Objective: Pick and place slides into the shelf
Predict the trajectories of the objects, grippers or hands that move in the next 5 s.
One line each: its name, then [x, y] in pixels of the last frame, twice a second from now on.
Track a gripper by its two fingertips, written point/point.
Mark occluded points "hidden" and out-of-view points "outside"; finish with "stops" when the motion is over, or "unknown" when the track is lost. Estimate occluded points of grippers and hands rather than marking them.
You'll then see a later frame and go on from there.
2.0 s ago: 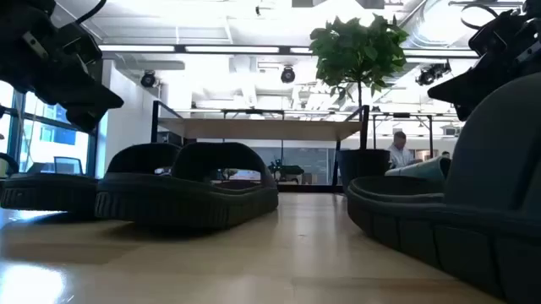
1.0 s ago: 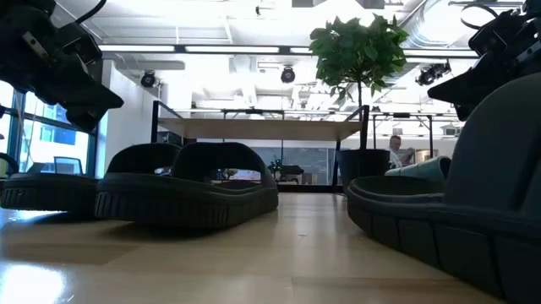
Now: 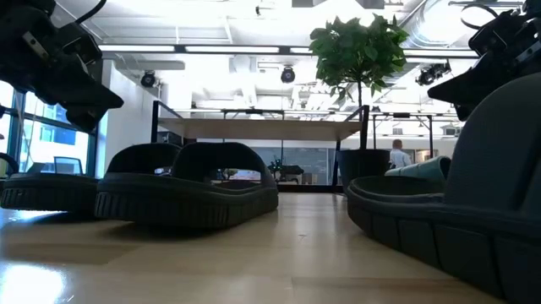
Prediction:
left gripper: [123, 103]/[121, 101] [123, 103]/[121, 101] [123, 103]/[121, 101] [123, 103]/[121, 101] [123, 103]/[121, 101] [123, 103]/[121, 101] [123, 102]/[121, 101] [131, 27]/[129, 25] outside outside outside
right gripper: [428, 94]/[430, 91] [428, 94]/[430, 91] [428, 94]/[430, 91] [428, 94]/[430, 91] [428, 94]/[430, 91] [428, 94]/[430, 91] [428, 94]/[430, 91] [426, 94]/[429, 91] [421, 79]/[424, 76] stops

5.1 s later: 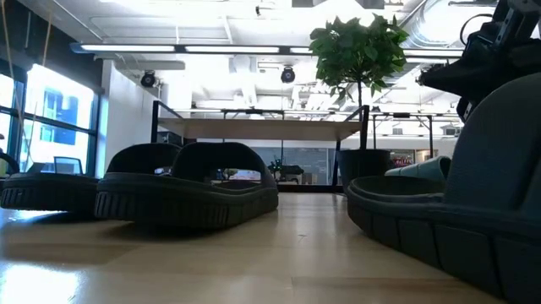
black slide sandal: [98, 182] [98, 182] [98, 182] [98, 182] [99, 182] [109, 174] [140, 119] [173, 52] hidden [270, 59] [280, 102]
left gripper: outside [139, 13]/[145, 12] [132, 84]/[141, 81] [138, 127]/[159, 118] [142, 160]/[162, 153] [155, 162]/[166, 159] [171, 110]/[179, 107] [190, 42]/[198, 41] outside [270, 50]/[274, 49] [280, 96]/[284, 95]
right gripper: [419, 81]/[422, 79] [421, 84]/[423, 81] [422, 90]/[424, 88] [421, 94]/[423, 91] [420, 99]/[423, 96] stops

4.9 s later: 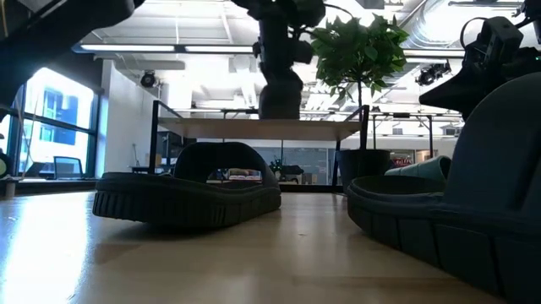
left gripper: [280, 95]/[284, 95] [280, 98]/[284, 97] [277, 103]/[283, 102] [275, 105]/[284, 104] [274, 97]/[282, 96] [272, 84]/[278, 82] [268, 59]/[272, 58] [249, 15]/[258, 16] [221, 71]/[244, 75] [227, 128]/[243, 127] [223, 157]/[237, 156]

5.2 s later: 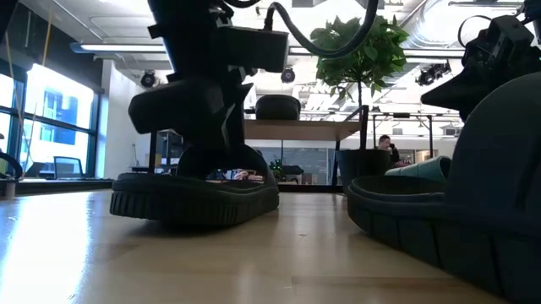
black slide sandal: [198, 189] [200, 183] [265, 79] [315, 5] [325, 33] [330, 78] [328, 91] [327, 101] stops
left gripper: [221, 169]/[234, 168] [230, 164]/[238, 163] outside outside [319, 27]/[324, 27] [321, 76]/[326, 75] [322, 89]/[327, 88] [322, 99]/[327, 98] [322, 104]/[327, 103] [323, 103]/[328, 102] [324, 100]/[329, 99]

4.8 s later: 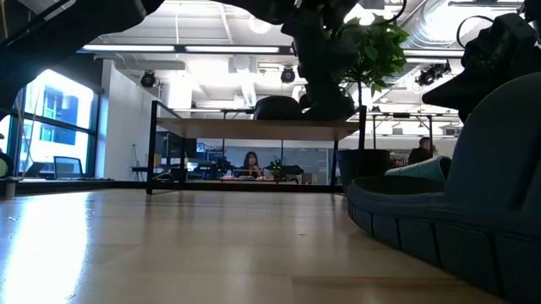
left gripper: [324, 101]/[329, 101] [325, 98]/[330, 97] [323, 94]/[328, 94] [321, 93]/[326, 92] [315, 88]/[321, 87] [305, 78]/[314, 78] [295, 68]/[306, 68] [309, 46]/[314, 45] [338, 98]/[342, 96] [331, 108]/[335, 107] [328, 109]/[332, 108]

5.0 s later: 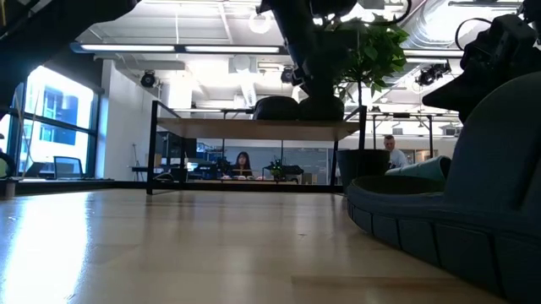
left gripper: [328, 109]/[332, 108] [329, 109]/[333, 108] [330, 110]/[335, 109] [342, 79]/[347, 78] outside outside outside outside outside outside outside
right gripper: [423, 101]/[425, 99] [423, 101]/[425, 99] [423, 101]/[425, 99] [423, 101]/[425, 99] [425, 64]/[428, 62] [428, 27]/[431, 25] outside outside outside [434, 21]/[437, 19] [441, 62]/[453, 60]

